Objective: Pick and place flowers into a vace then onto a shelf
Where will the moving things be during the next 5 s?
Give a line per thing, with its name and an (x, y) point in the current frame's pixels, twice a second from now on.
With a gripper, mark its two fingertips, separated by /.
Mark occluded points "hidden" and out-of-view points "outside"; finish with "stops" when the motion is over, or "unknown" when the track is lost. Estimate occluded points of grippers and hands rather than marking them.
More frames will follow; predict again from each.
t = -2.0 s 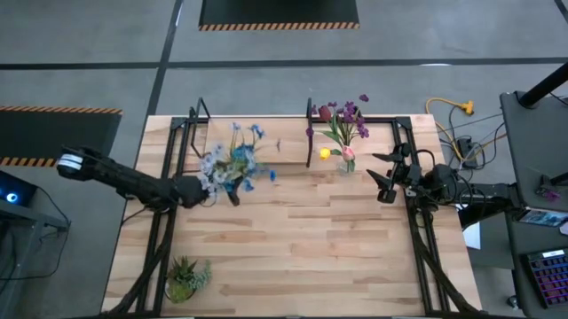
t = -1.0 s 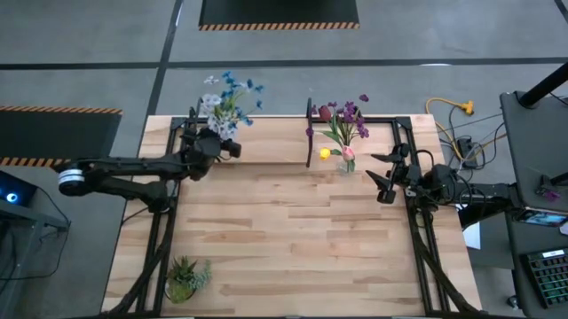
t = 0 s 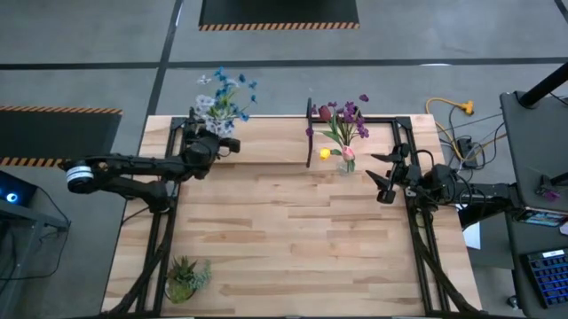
glass vase with blue and white flowers: (225, 108) (224, 109) (222, 110) (221, 111) (221, 112) (220, 112) (225, 112) (225, 112) (230, 112) (234, 113) (238, 114)
robot's left gripper: (217, 120)/(227, 122) (217, 121)/(227, 124) (217, 121)/(228, 124) (215, 123)/(226, 127) (212, 126)/(223, 132) (212, 127)/(223, 134) (216, 130)/(226, 137) (219, 134)/(228, 142) (228, 147)/(233, 156) (229, 149)/(233, 159) (231, 151)/(233, 162)

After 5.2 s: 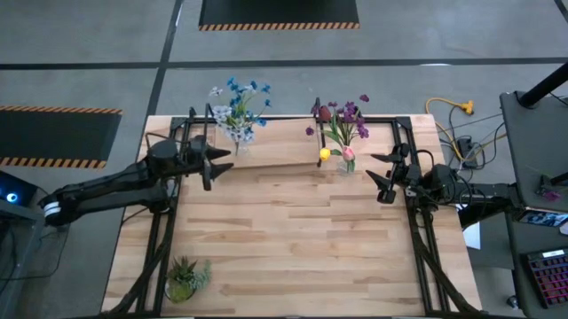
robot's left gripper: (229, 150)/(232, 161) (230, 161)/(229, 174) (227, 169)/(227, 173) (224, 182)/(224, 182) stops
robot's right gripper: (366, 169)/(371, 155) (366, 169)/(371, 155) (365, 170)/(368, 157) (361, 174)/(365, 160) (355, 175)/(362, 159) (354, 170)/(366, 157) (348, 169)/(361, 157) (341, 168)/(355, 156) (340, 161)/(356, 152) (339, 157)/(353, 149) (343, 154)/(350, 151)

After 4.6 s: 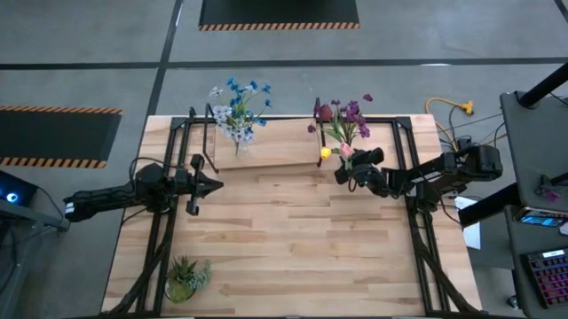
glass vase with tulips and purple flowers: (343, 133) (340, 131) (344, 129) (343, 126) (312, 124) (285, 123) (268, 127) (258, 132) (260, 133) stops
robot's right gripper: (340, 156)/(353, 150) (344, 154)/(350, 151) (344, 150)/(351, 146) (336, 151)/(341, 146) (304, 141)/(309, 135) (278, 138)/(282, 132) (266, 144)/(271, 138) (259, 151)/(263, 145) (267, 149)/(272, 144) (272, 143)/(277, 139) (271, 143)/(277, 138)

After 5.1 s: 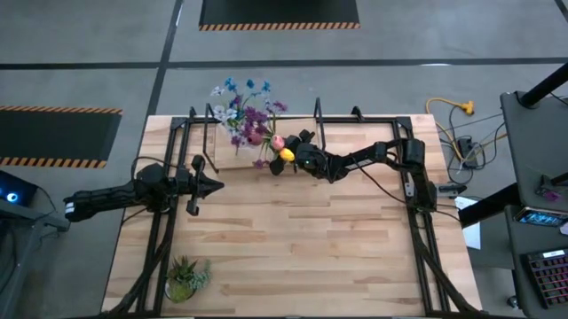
glass vase with tulips and purple flowers: (264, 131) (264, 132) (268, 135) (275, 138) stops
robot's right gripper: (271, 144)/(277, 138) (271, 147)/(282, 137) (286, 160)/(295, 148) (323, 175)/(325, 165) (347, 178)/(347, 174) (354, 182)/(354, 181) (359, 183)/(359, 182) stops

